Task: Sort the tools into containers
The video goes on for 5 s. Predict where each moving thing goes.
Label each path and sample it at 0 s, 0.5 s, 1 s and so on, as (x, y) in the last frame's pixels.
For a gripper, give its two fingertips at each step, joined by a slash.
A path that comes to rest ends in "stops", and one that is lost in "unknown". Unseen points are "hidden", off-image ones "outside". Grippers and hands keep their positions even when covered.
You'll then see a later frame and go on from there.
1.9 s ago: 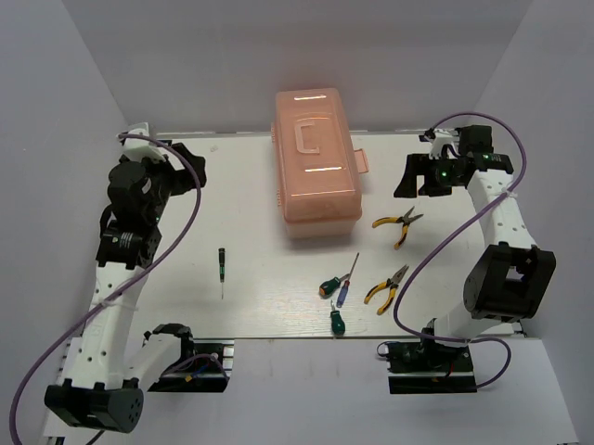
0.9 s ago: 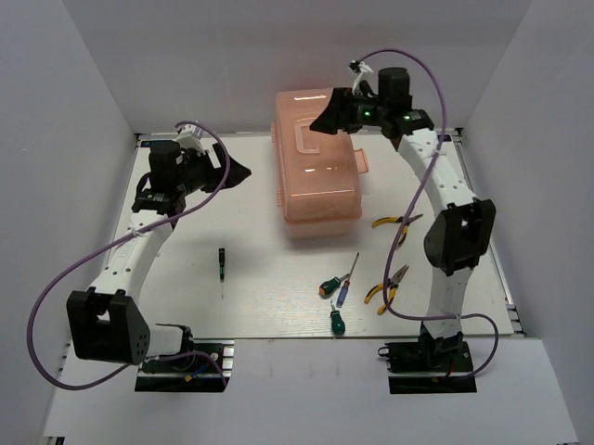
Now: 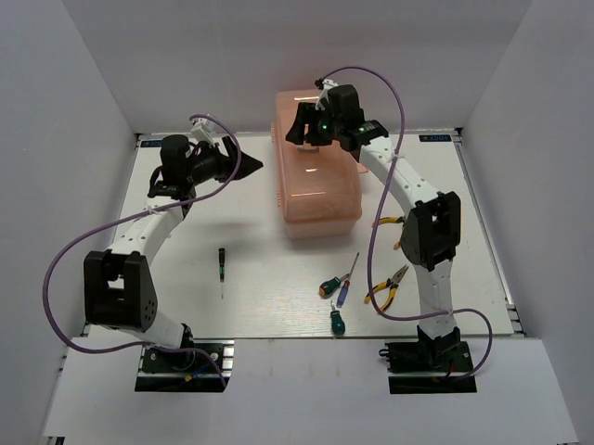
robot's left gripper: (247, 165)/(261, 163) (249, 153)/(263, 154) (254, 124)/(267, 122) (273, 119)/(284, 115) (289, 126)/(299, 120) (282, 127)/(295, 121) (250, 120)/(270, 112) (244, 118)/(265, 110) (266, 112)/(282, 104) (272, 122)/(287, 112) (277, 126)/(290, 114)
robot's right gripper: (288, 137)/(305, 138) (286, 136)/(302, 138) (284, 133)/(297, 138) (284, 131)/(297, 136) (285, 134)/(297, 139) (285, 133)/(298, 138) (284, 136)/(298, 138) (280, 140)/(296, 141) stops

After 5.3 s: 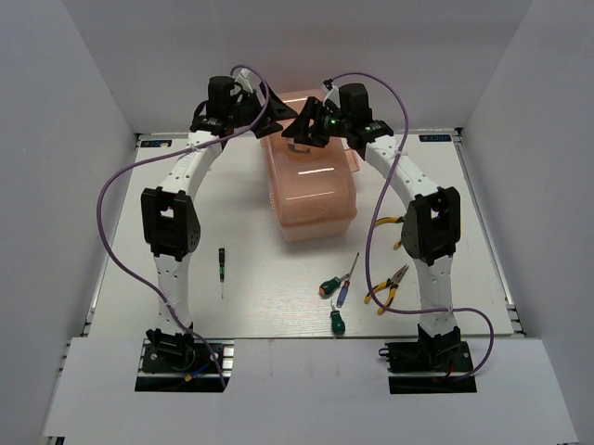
pink plastic toolbox: (309, 166) (309, 166) (309, 166) (309, 166) (310, 166) (312, 165) (311, 164) (305, 162) (297, 163) (296, 169) (296, 172)
robot's left gripper: (283, 127)/(297, 115) (284, 128)/(298, 115) (287, 130)/(300, 116) (289, 131)/(301, 119) (301, 138)/(309, 133) (303, 138)/(306, 136) (304, 136)/(306, 135) (253, 129)/(255, 127) (224, 159)/(232, 152) (186, 157)/(188, 155) (208, 178)/(227, 171)
robot's right gripper: (282, 134)/(293, 140) (283, 134)/(293, 140) (282, 132)/(293, 139) (334, 147)/(347, 146) (376, 158)/(391, 162) (355, 151)/(366, 157) (354, 161)/(354, 161) (364, 160)/(365, 161) (383, 164)/(385, 165) (405, 165)/(411, 169) (400, 233)/(410, 234)

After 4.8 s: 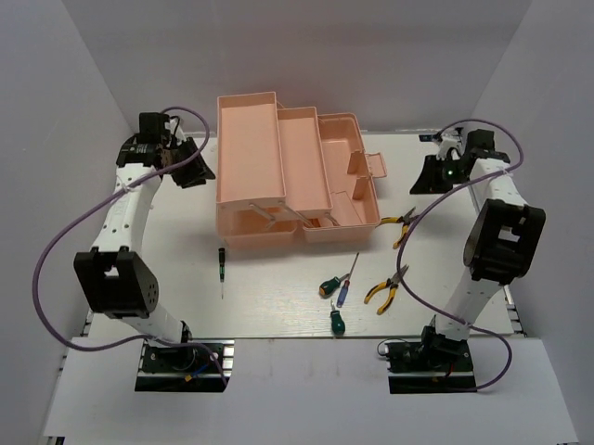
wide-handled yellow pliers: (400, 224) (400, 225) (402, 228) (396, 176) (346, 172) (336, 191) (334, 195) (334, 195) hidden hidden (334, 197)
yellow needle-nose pliers: (388, 288) (388, 288) (388, 288) (388, 288) (388, 288) (388, 288) (388, 288) (389, 275) (370, 191) (352, 188) (347, 198)
robot's left gripper: (204, 180)/(212, 176) (220, 188)/(240, 188) (260, 212)/(269, 214) (329, 236)/(343, 247) (355, 259)/(368, 274) (371, 271)/(381, 287) (376, 285)/(380, 293) (385, 271)/(385, 271) (362, 190)/(362, 190) (342, 170)/(361, 180) (298, 218)/(316, 227)
robot's right gripper: (410, 193)/(415, 193) (398, 238)/(412, 240) (408, 236)/(409, 237) (410, 182)/(411, 182) (353, 181)/(363, 175) (410, 173)/(429, 171) (429, 197)/(447, 201) (432, 207)/(450, 212) (447, 215)/(447, 215) (409, 230)/(421, 227) (367, 310)/(362, 289)

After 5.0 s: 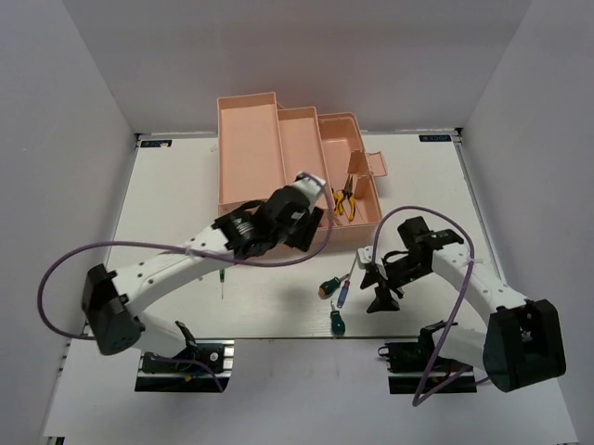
blue and red screwdriver: (347, 283) (347, 283) (347, 283) (348, 283) (349, 280) (348, 214) (320, 172) (306, 185) (297, 196) stops
thin black-green screwdriver: (222, 270) (222, 270) hidden hidden (222, 270) (222, 270) (222, 270) (231, 267) (244, 263) (302, 173) (315, 169)
robot's left gripper: (293, 224)/(312, 234) (272, 265)/(292, 271) (256, 271)/(278, 273) (256, 270)/(279, 273) (238, 280)/(261, 278) (208, 287)/(233, 279) (208, 275)/(231, 268) (224, 264)/(229, 263) (241, 263)/(241, 263) (304, 172)/(305, 172) (311, 152)/(330, 155)
robot's right gripper: (366, 310)/(361, 288) (353, 290)/(343, 272) (350, 289)/(343, 280) (347, 295)/(341, 288) (349, 293)/(346, 290) (335, 208)/(336, 204) (301, 169)/(313, 163) (324, 173)/(337, 169) (338, 195)/(356, 186) (359, 215)/(359, 215) (360, 238)/(366, 221)

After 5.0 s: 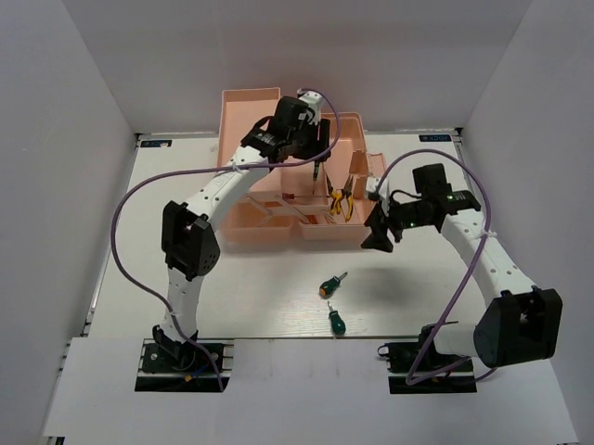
stubby orange-capped green screwdriver: (331, 286) (331, 286) (332, 285) (321, 236) (287, 169) (256, 169) (250, 175) stops
stubby green screwdriver: (337, 321) (337, 321) (337, 321) (337, 321) (337, 321) (337, 321) (337, 321) (337, 321) (340, 316) (310, 240) (261, 143)
robot's left gripper: (311, 150)/(330, 153) (267, 208)/(287, 213) (255, 250)/(273, 254) (269, 264)/(281, 267) (279, 274)/(294, 279) (315, 277)/(332, 285) (316, 303)/(338, 310) (325, 314)/(349, 318) (333, 316)/(342, 317) (333, 201)/(343, 201) (249, 139)/(267, 135)
robot's right gripper: (361, 245)/(364, 225) (354, 288)/(340, 267) (335, 294)/(324, 281) (321, 250)/(318, 240) (264, 146)/(268, 137) (258, 161)/(269, 146) (357, 183)/(377, 173) (368, 195)/(388, 188) (372, 200)/(392, 194) (379, 219)/(382, 217) (360, 237)/(368, 218)

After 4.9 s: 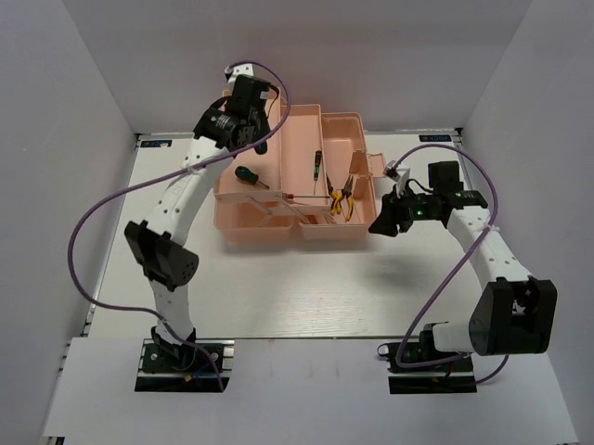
pink plastic toolbox: (294, 169) (294, 169) (294, 169) (295, 168) (297, 167) (299, 169) (301, 171) (308, 170) (316, 162) (320, 158) (336, 150)
yellow needle-nose pliers: (344, 197) (344, 197) (344, 197) (346, 197) (348, 195) (351, 195) (354, 193) (361, 191) (368, 195) (369, 199) hidden
blue and red screwdriver: (295, 196) (295, 196) hidden hidden (298, 194) hidden hidden hidden (338, 191) (346, 189) hidden
thin black-green screwdriver: (316, 170) (316, 170) (316, 170) (318, 169) (321, 168) (331, 167) (334, 167) (341, 165) (353, 162) (361, 160) hidden
stubby orange-capped green screwdriver: (250, 175) (250, 175) (250, 175) (251, 174) (256, 173) (277, 173) hidden (294, 178) (308, 170) (325, 168) (345, 178)
stubby green screwdriver: (261, 141) (260, 150) (260, 149) (261, 148) (266, 147) (283, 147) (289, 149) (295, 149) (312, 142) (330, 141) (352, 151)
robot's left gripper: (253, 132)/(262, 130) (243, 129)/(249, 128) (168, 212)/(189, 195) (189, 254)/(204, 233) (207, 263)/(215, 244) (224, 234)/(226, 227) (230, 213)/(232, 205) (231, 206)/(233, 197) (238, 189)/(240, 181) (260, 170)/(262, 162) (298, 139)/(300, 132)
robot's right gripper: (368, 229)/(375, 223) (316, 235)/(312, 217) (256, 238)/(251, 220) (241, 229)/(241, 227) (250, 228)/(250, 228) (252, 227)/(252, 227) (261, 241)/(258, 223) (340, 180)/(340, 180) (396, 174)/(411, 172) (383, 195)/(391, 195) (370, 201)/(383, 201)

